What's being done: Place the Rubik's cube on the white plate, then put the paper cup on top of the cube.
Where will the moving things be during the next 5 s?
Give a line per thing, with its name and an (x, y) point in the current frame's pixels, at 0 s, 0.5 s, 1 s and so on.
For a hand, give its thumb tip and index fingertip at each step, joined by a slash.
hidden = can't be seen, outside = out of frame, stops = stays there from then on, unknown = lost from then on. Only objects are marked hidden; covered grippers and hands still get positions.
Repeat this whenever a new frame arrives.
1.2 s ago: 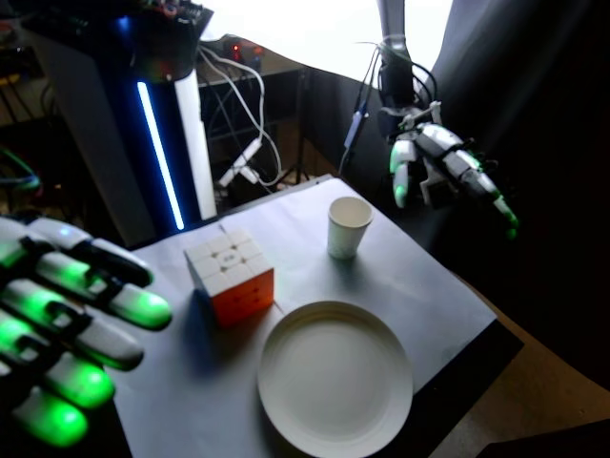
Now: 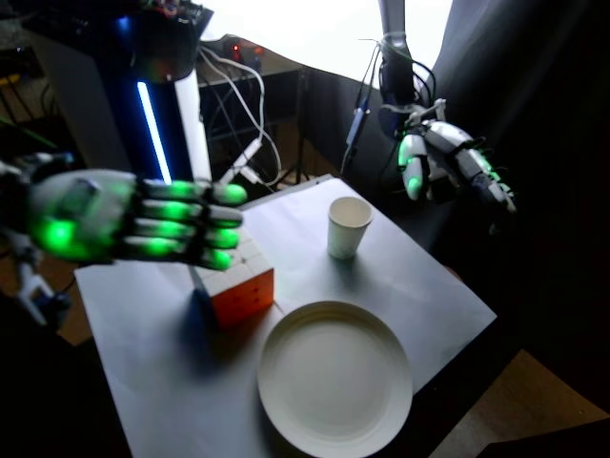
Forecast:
Rubik's cube: (231, 278) (231, 278) (231, 278) (227, 270) (221, 265) (290, 302) (323, 337) (344, 368) stops
left robot hand: (203, 202)/(245, 195) (211, 216)/(262, 221) (219, 229)/(279, 248) (222, 233)/(278, 255) (210, 220)/(269, 222) (274, 248)/(343, 252) (309, 273)/(386, 288) (331, 294)/(417, 322) (274, 250)/(356, 278) (176, 261)/(221, 271) (124, 286)/(167, 303)
right robot hand: (414, 198)/(496, 230) (416, 199)/(495, 231) (418, 200)/(494, 231) (419, 203)/(495, 232) (419, 205)/(492, 231) (421, 207)/(495, 234) (422, 207)/(491, 233) (421, 208)/(484, 231) (416, 202)/(482, 230) (380, 175)/(461, 200) (322, 169)/(389, 181)

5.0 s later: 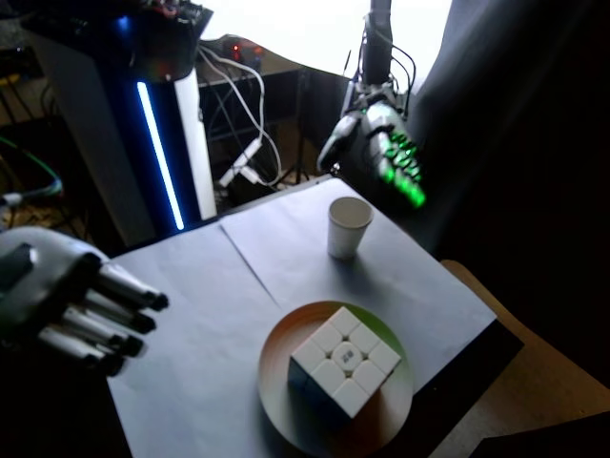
white paper cup: (348, 227) (348, 227) (347, 224) (356, 218) (379, 224) (376, 276) (367, 304) (367, 316) (372, 322) stops
left robot hand: (124, 286)/(167, 303) (135, 277)/(176, 291) (147, 277)/(182, 299) (163, 276)/(191, 303) (163, 276)/(187, 299) (169, 277)/(197, 304) (167, 279)/(197, 307) (168, 280)/(198, 308) (166, 282)/(199, 307) (161, 262)/(191, 283) (155, 220)/(173, 237)
right robot hand: (322, 169)/(389, 181) (327, 196)/(379, 225) (331, 202)/(364, 234) (340, 194)/(368, 215) (360, 193)/(397, 212) (356, 239)/(392, 278) (344, 263)/(388, 307) (342, 279)/(398, 344) (335, 254)/(417, 303) (340, 203)/(448, 242) (361, 142)/(486, 194)

